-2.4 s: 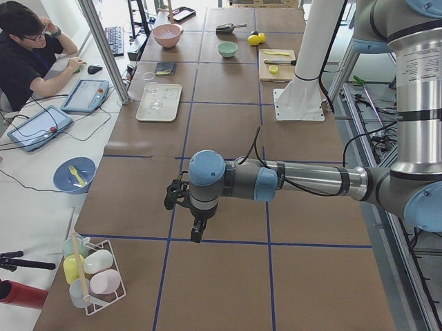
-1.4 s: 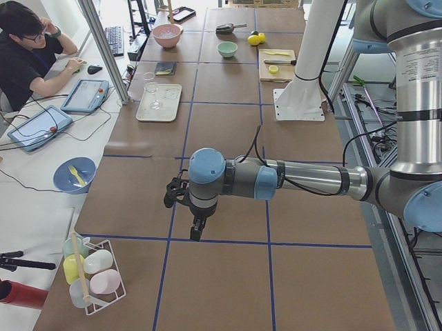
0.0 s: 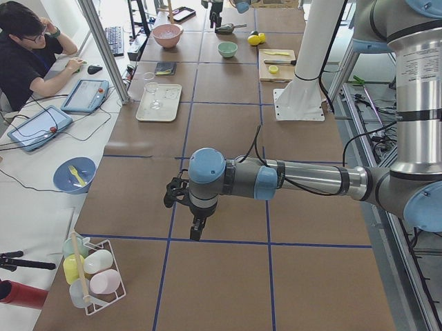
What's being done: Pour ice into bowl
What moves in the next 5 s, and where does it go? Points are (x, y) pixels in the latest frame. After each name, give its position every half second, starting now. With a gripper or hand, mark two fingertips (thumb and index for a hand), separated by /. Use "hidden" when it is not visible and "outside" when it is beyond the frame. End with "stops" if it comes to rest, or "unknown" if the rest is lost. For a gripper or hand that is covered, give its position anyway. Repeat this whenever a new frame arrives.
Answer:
green bowl: (227, 49) (227, 49) (227, 49) (224, 51) (220, 64) (216, 80) (217, 99) (218, 119) (218, 123) stops
robot's left gripper: (197, 236)/(205, 212) (197, 236)/(206, 212) (197, 236)/(206, 212) (197, 236)/(206, 212) (197, 236)/(206, 212) (197, 233)/(205, 208) (197, 232)/(206, 207) (198, 232)/(206, 208) (197, 232)/(206, 208) (192, 227)/(202, 203) (181, 205)/(196, 185)
robot's right gripper: (216, 33)/(212, 29) (222, 44)/(217, 38) (224, 46)/(222, 43) (221, 46)/(221, 46) (211, 55)/(211, 55) (213, 78)/(213, 77) (215, 106)/(215, 105) (217, 114)/(217, 113) (203, 98)/(203, 92) (195, 51)/(192, 43) (201, 15)/(195, 10)

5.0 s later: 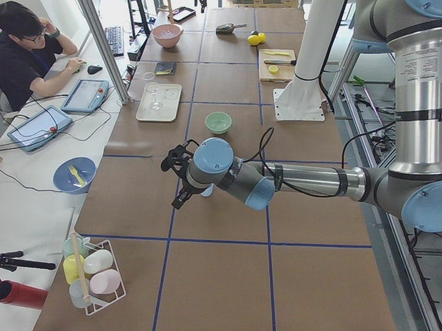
hand on the left: (43, 25)/(39, 19) (43, 24)/(39, 18) (44, 24)/(40, 18) (49, 28)/(46, 23) (51, 31)/(48, 26) (48, 31)/(45, 27) (45, 31)/(41, 27) (42, 30)/(38, 25) stops
robot's left gripper: (179, 203)/(196, 183) (169, 187)/(186, 169) (185, 182)/(198, 163) (192, 182)/(200, 163) (202, 181)/(207, 163) (210, 187)/(213, 170) (211, 189)/(214, 172) (208, 190)/(211, 174) (202, 195)/(204, 179) (199, 195)/(200, 179) (197, 197)/(198, 181)
robot's right gripper: (202, 14)/(196, 8) (211, 7)/(206, 2) (214, 8)/(209, 3) stops

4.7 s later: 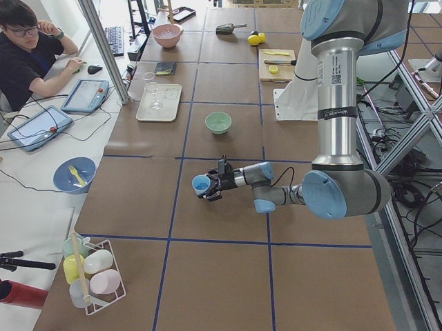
light blue cup: (201, 185) (199, 179) (198, 173) (197, 162) (195, 148) (194, 134) (198, 125) (202, 122) (203, 121) (205, 120) (208, 119)
robot's left gripper: (198, 196)/(199, 180) (197, 196)/(198, 181) (196, 188)/(197, 176) (188, 168)/(194, 160) (185, 145)/(192, 142) (184, 137)/(192, 136) (191, 126)/(198, 130) (194, 121)/(200, 128) (196, 116)/(201, 126) (200, 114)/(204, 126) (204, 114)/(207, 126)

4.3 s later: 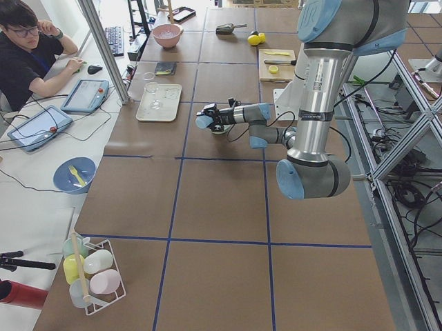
light blue cup: (204, 120) (207, 119) (210, 118) (212, 116) (214, 112) (216, 109) (223, 104) (231, 100) (231, 105) (228, 115) (223, 128)
hand on the left: (41, 30)/(37, 24) (45, 33)/(41, 28) (48, 36)/(46, 33) (52, 45)/(52, 44) (56, 57)/(59, 59) (60, 70)/(66, 73) (60, 72)/(67, 76) (59, 70)/(65, 74) (46, 54)/(43, 54) outside outside
robot's left gripper: (198, 115)/(202, 126) (203, 114)/(206, 126) (205, 113)/(208, 125) (207, 112)/(210, 125) (208, 111)/(210, 124) (209, 104)/(212, 115) (216, 103)/(220, 108) (222, 106)/(228, 101) (223, 111)/(228, 103) (220, 128)/(225, 118) (217, 134)/(222, 123)

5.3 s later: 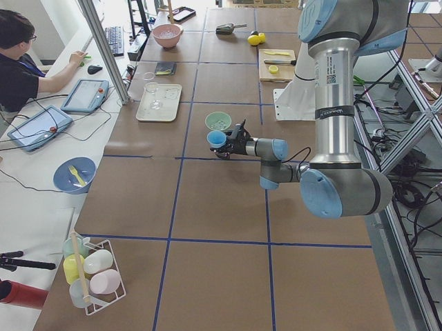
light blue cup: (217, 141) (207, 162) (204, 172) (203, 180) (204, 183) (206, 183) (207, 183) stops
hand on the left: outside outside outside outside outside outside outside outside (75, 46)/(81, 45) (52, 38)/(52, 34) (51, 35)/(51, 31)
hand on the right: (80, 53)/(87, 54) (80, 54)/(86, 54) (79, 54)/(86, 55) (79, 54)/(86, 56) (79, 55)/(86, 57) (79, 55)/(86, 57) (79, 55)/(85, 56) (76, 53)/(81, 53) (73, 52)/(77, 50) stops
robot's left gripper: (211, 147)/(217, 136) (201, 173)/(204, 161) (199, 188)/(200, 176) (199, 193)/(200, 181) (201, 191)/(203, 179) (203, 192)/(204, 180) (204, 193)/(206, 177) (204, 185)/(208, 169) (193, 180)/(200, 166) (174, 183)/(186, 171) (163, 202)/(177, 186)

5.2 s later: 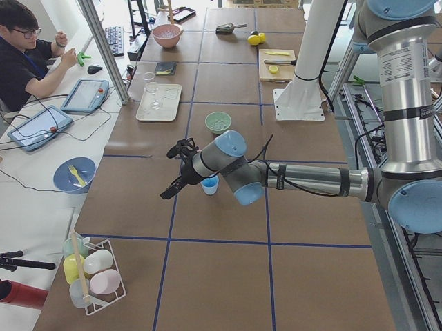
green bowl: (218, 123) (218, 123) (218, 123) (218, 123) (218, 123) (218, 123) (217, 121) (215, 118) (213, 114) (207, 92) (200, 59)
hand on the left: (59, 37)/(62, 33) (64, 41)/(68, 39) (69, 46)/(73, 45) (72, 50)/(78, 50) (72, 50)/(78, 50) (71, 50)/(78, 50) (71, 50)/(78, 50) (72, 50)/(78, 50) (72, 50)/(78, 50) outside outside
hand on the right: (70, 51)/(75, 48) (72, 52)/(76, 50) (73, 53)/(78, 53) (74, 53)/(79, 54) (70, 51)/(76, 51) (67, 48)/(73, 48) (56, 45)/(62, 44) (39, 41)/(44, 39) (22, 38)/(26, 35) (37, 43)/(41, 40) (68, 51)/(73, 51)
robot's left gripper: (167, 212)/(179, 193) (173, 228)/(181, 206) (192, 232)/(200, 210) (198, 231)/(205, 207) (199, 228)/(204, 203) (198, 227)/(203, 203) (197, 227)/(202, 202) (197, 226)/(202, 202) (198, 228)/(203, 203) (197, 232)/(205, 208) (198, 237)/(206, 213)
robot's right gripper: (212, 7)/(206, 3) (211, 21)/(205, 19) (212, 39)/(207, 38) (222, 70)/(217, 65) (223, 98)/(221, 90) (217, 112)/(216, 103) (217, 115)/(216, 109) (219, 114)/(219, 114) (215, 110)/(215, 110) (200, 84)/(200, 83) (192, 49)/(192, 49)

